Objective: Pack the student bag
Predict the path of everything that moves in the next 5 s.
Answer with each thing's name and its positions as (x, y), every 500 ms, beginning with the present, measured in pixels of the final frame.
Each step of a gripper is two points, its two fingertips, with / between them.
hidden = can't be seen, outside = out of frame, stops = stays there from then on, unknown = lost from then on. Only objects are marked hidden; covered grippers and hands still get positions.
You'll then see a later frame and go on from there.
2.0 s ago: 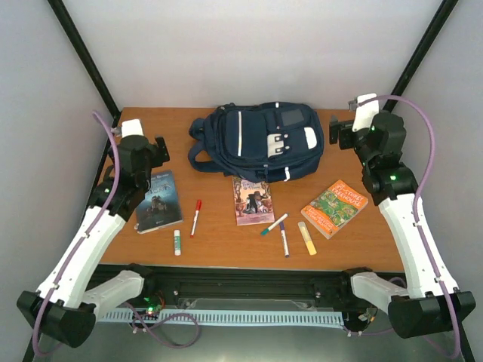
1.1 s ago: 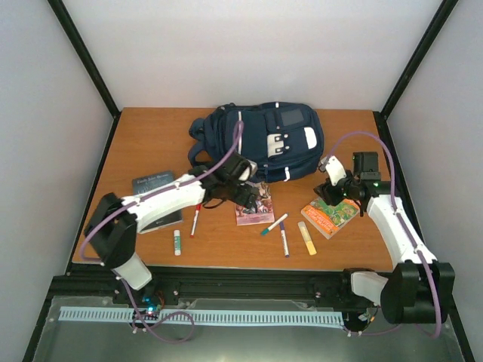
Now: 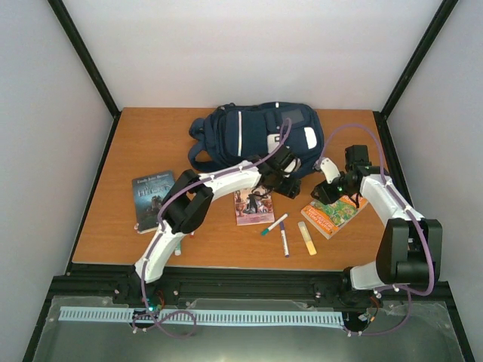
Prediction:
navy blue backpack: (260, 141) (260, 141) (260, 141) (260, 141) (260, 141) (260, 141) (262, 142) (268, 144) (272, 147) (265, 150) (261, 151)
pink book: (253, 200) (247, 202) (219, 207) (202, 210) (202, 210) (202, 210) (202, 210) (202, 210) (203, 210) (205, 224) (208, 233)
orange Treehouse book: (334, 209) (334, 209) (334, 209) (335, 209) (343, 216) (358, 219) stops
red-capped marker: (195, 218) (195, 218) (194, 218) (184, 219) (184, 219) (184, 219) (184, 219) (184, 219) (184, 219) (185, 223) (186, 228)
left gripper: (299, 183)/(294, 197) (287, 189)/(281, 203) (260, 192)/(257, 206) (247, 197)/(244, 212) (241, 169)/(239, 187) (213, 138)/(212, 153) (211, 130)/(210, 140) (228, 150)/(227, 155) (247, 180)/(245, 185) (267, 199)/(264, 205) (265, 198)/(261, 207)
right gripper: (312, 193)/(322, 204) (312, 193)/(322, 204) (312, 198)/(323, 207) (305, 200)/(314, 209) (306, 209)/(315, 218) (320, 215)/(329, 225) (308, 189)/(319, 198) (304, 177)/(314, 185) (306, 163)/(313, 171) (302, 152)/(307, 161) (301, 159)/(308, 167)

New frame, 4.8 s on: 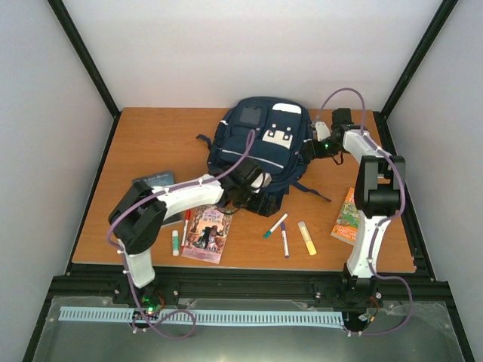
navy blue backpack: (261, 151) (262, 152) (263, 153) (270, 152) (277, 150) stops
orange Treehouse book: (358, 219) (358, 219) (358, 219) (358, 219) (358, 219) (358, 219) (358, 219) (358, 219) (358, 219) (344, 214) (343, 213)
left gripper: (275, 205)/(272, 211) (250, 186)/(243, 201) (243, 180)/(238, 191) (253, 183)/(251, 190) (249, 181)/(247, 190) (227, 189)/(226, 203) (246, 190)/(243, 206) (305, 181)/(301, 197) (340, 196)/(337, 207) (343, 202)/(338, 210) (337, 203)/(333, 211)
right gripper: (300, 150)/(304, 158) (304, 173)/(314, 181) (301, 183)/(311, 192) (300, 189)/(310, 197) (301, 188)/(311, 197) (337, 187)/(346, 199) (369, 208)/(377, 219) (373, 220)/(381, 228) (367, 226)/(376, 232) (353, 219)/(361, 224) (358, 209)/(366, 215)

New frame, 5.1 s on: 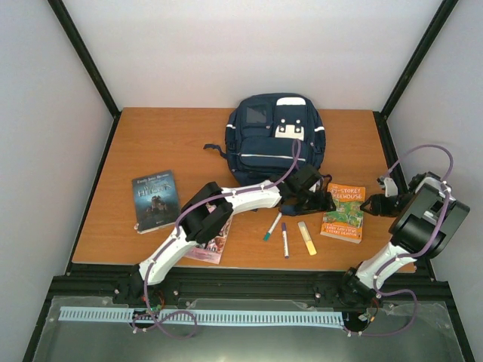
orange Treehouse book: (343, 213) (344, 213) (344, 213) (345, 213) (346, 212) (339, 203) (306, 176) (280, 152) (278, 147) stops
left gripper: (336, 204)/(332, 211) (338, 204)/(333, 211) (343, 203)/(333, 210) (343, 204)/(334, 210) (341, 206)/(336, 210) (333, 200)/(330, 202) (300, 175)/(297, 178) (273, 153)/(271, 156) (270, 148)/(267, 151) stops
right gripper: (360, 207)/(368, 213) (360, 208)/(368, 213) (360, 208)/(368, 213) (360, 209)/(368, 214) (360, 209)/(368, 215) (363, 210)/(371, 216) (350, 195)/(361, 206) (317, 168)/(332, 181) (292, 153)/(305, 163) (287, 152)/(293, 157) (287, 151)/(290, 154)

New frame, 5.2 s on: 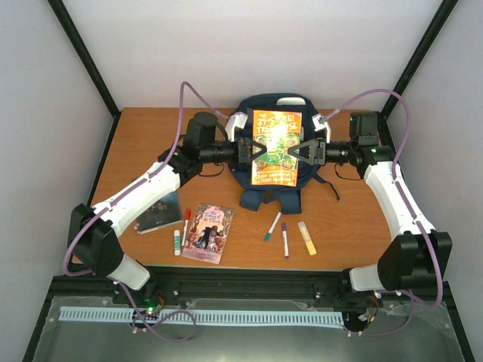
navy blue backpack: (275, 149) (275, 149) (275, 149) (272, 150) (261, 151) (249, 153) (245, 155) stops
orange Treehouse book: (276, 149) (297, 158) (311, 166) (317, 171) (319, 171) (321, 171) (323, 170) (324, 169) stops
left gripper: (267, 149)/(265, 152) (246, 138)/(244, 146) (234, 130)/(233, 140) (230, 129)/(229, 137) (219, 137)/(217, 143) (207, 145)/(206, 149) (214, 149)/(212, 156) (233, 145)/(230, 159) (253, 140)/(248, 156) (271, 147)/(263, 161) (278, 171)/(267, 180)
right gripper: (288, 150)/(290, 153) (307, 160)/(309, 163) (320, 170)/(322, 173) (325, 176)/(327, 179) (327, 175)/(329, 178) (329, 175)/(331, 178) (330, 175)/(332, 178) (332, 174)/(334, 177) stops

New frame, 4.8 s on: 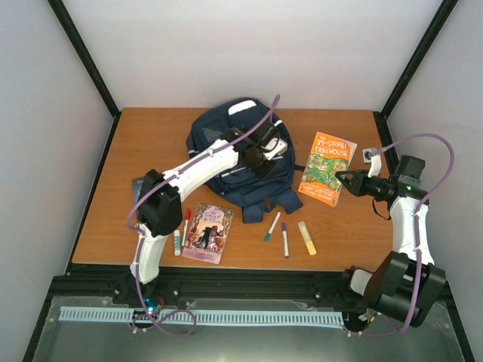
orange Treehouse book: (328, 169) (328, 169) (328, 170) (329, 170) (312, 167) (287, 182) (282, 190) (283, 191) (285, 191) (286, 189) (282, 184)
left gripper: (277, 167)/(266, 178) (279, 177)/(268, 184) (277, 181)/(270, 185) (269, 172)/(266, 175) (261, 160)/(258, 162) (257, 158)/(254, 160) (257, 144)/(254, 146) (249, 127)/(246, 130) (242, 116)/(240, 120) (245, 127)/(242, 131) (251, 154)/(247, 158)
right gripper: (334, 174)/(337, 177) (334, 174)/(337, 177) (334, 174)/(337, 177) (336, 174)/(338, 177) (323, 168)/(325, 171) (298, 180)/(300, 183) (292, 187)/(294, 189) (293, 188)/(295, 191) (294, 189)/(296, 191) (295, 186)/(297, 189) (291, 181)/(293, 184)

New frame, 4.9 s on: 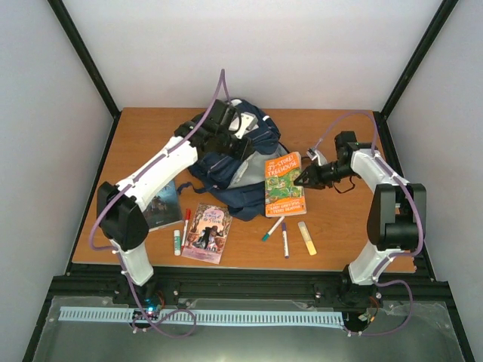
navy blue backpack: (236, 157) (231, 158) (229, 157) (229, 156) (231, 154) (236, 150) (250, 149) (260, 150) stops
orange Treehouse book: (285, 185) (271, 182) (270, 184) (270, 185) (265, 191) (258, 199) (259, 200) (258, 191) (258, 169) stops
left gripper: (251, 155)/(248, 158) (254, 155)/(245, 164) (247, 178)/(237, 188) (247, 187)/(239, 195) (248, 179)/(243, 184) (246, 166)/(243, 168) (250, 147)/(247, 149) (252, 137)/(249, 140) (251, 144)/(248, 147) (249, 148)/(246, 150) (248, 151)/(245, 153)
right gripper: (294, 182)/(296, 185) (281, 177)/(283, 180) (280, 179)/(282, 181) (280, 180)/(282, 183) (275, 187)/(277, 189) (268, 195)/(270, 197) (268, 195)/(271, 198) (267, 187)/(270, 189) (268, 166)/(270, 168) (277, 169)/(283, 173) (278, 190)/(289, 200)

